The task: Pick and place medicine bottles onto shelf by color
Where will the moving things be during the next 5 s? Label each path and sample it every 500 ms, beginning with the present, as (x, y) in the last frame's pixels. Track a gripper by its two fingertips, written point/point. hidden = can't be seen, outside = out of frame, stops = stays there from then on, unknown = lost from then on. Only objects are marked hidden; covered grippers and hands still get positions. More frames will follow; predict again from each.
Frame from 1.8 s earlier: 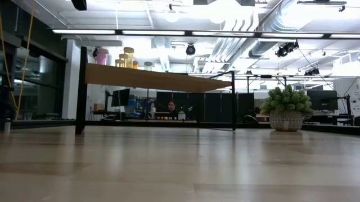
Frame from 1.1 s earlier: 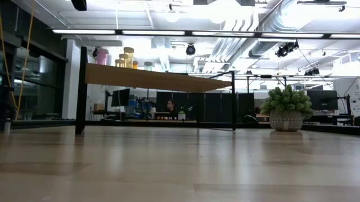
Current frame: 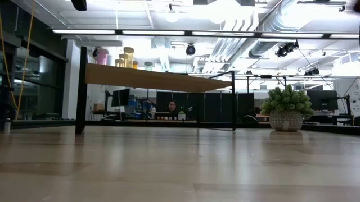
orange medicine bottle: hidden (194, 26) (175, 20) (171, 12) (166, 3) (165, 1) (165, 1) (162, 2) (150, 7) (151, 15) (150, 16)
robot's left gripper: outside outside outside outside outside outside outside outside outside (153, 2)/outside (153, 4)/outside
robot's right gripper: outside (192, 32)/(194, 38) (170, 24)/(172, 29) (161, 3)/(163, 8) (160, 1)/(161, 6) outside/(161, 4) outside/(161, 4) outside/(161, 5) (161, 11)/(165, 22) (146, 21)/(156, 32) (141, 17)/(152, 26)

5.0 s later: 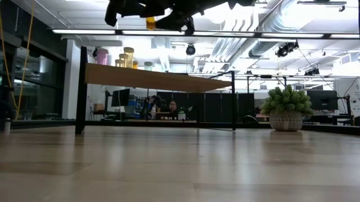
orange medicine bottle: (150, 16) (153, 22) (156, 28) (154, 35) (146, 46) (141, 55) (142, 59) (143, 63) stops
robot's left gripper: (153, 4)/outside (152, 5)/outside (149, 3)/outside outside outside stops
robot's right gripper: (141, 17)/(152, 26) (144, 20)/(150, 25) (146, 23)/(151, 26) (144, 39)/(147, 42) (141, 56)/(145, 58) (135, 57)/(139, 60) (137, 61)/(141, 64) (138, 68)/(142, 71) (139, 69)/(143, 72) (139, 70)/(143, 73) (139, 73)/(145, 77)

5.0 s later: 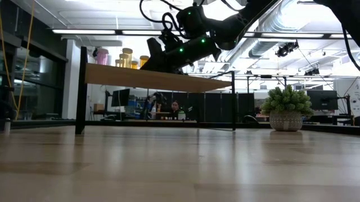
robot's right gripper: (139, 73)/(145, 77) (145, 70)/(152, 74) (155, 56)/(160, 60) (151, 71)/(151, 71) (149, 67)/(149, 67) (147, 72)/(147, 72) (146, 68)/(146, 68) (144, 72)/(144, 72) (148, 73)/(148, 73) (193, 29)/(193, 29) outside

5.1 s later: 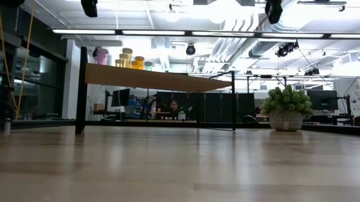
robot's right gripper: outside outside outside outside outside outside outside outside (209, 3)/(214, 9) (206, 50)/(211, 52) (210, 56)/(215, 58)

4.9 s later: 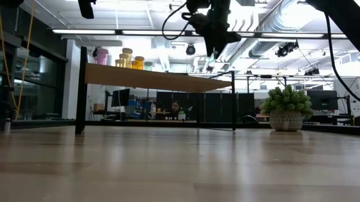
pale green medicine bottle: (210, 60) (211, 62) (219, 68) stops
robot's right gripper: (210, 56)/(215, 58) (211, 57)/(216, 60) (221, 65)/(226, 67) (218, 66)/(223, 68) (214, 66)/(221, 69) (204, 63)/(210, 66) (224, 38)/(229, 43) (227, 53)/(231, 56) (221, 67)/(226, 69) (216, 67)/(221, 69) (213, 65)/(218, 67)

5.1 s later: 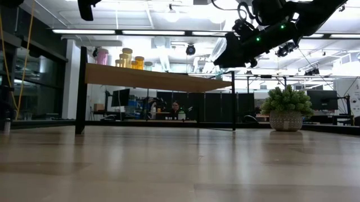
pale green medicine bottle: (219, 70) (219, 70) (218, 68) (198, 57) (165, 56) (156, 67) stops
robot's right gripper: (213, 64)/(218, 67) (213, 64)/(218, 67) (214, 65)/(218, 67) (199, 42)/(202, 45) (155, 52)/(159, 55) (150, 62)/(154, 65) (151, 63)/(155, 66) (150, 64)/(155, 68) (175, 54)/(179, 59) outside/(214, 6) outside

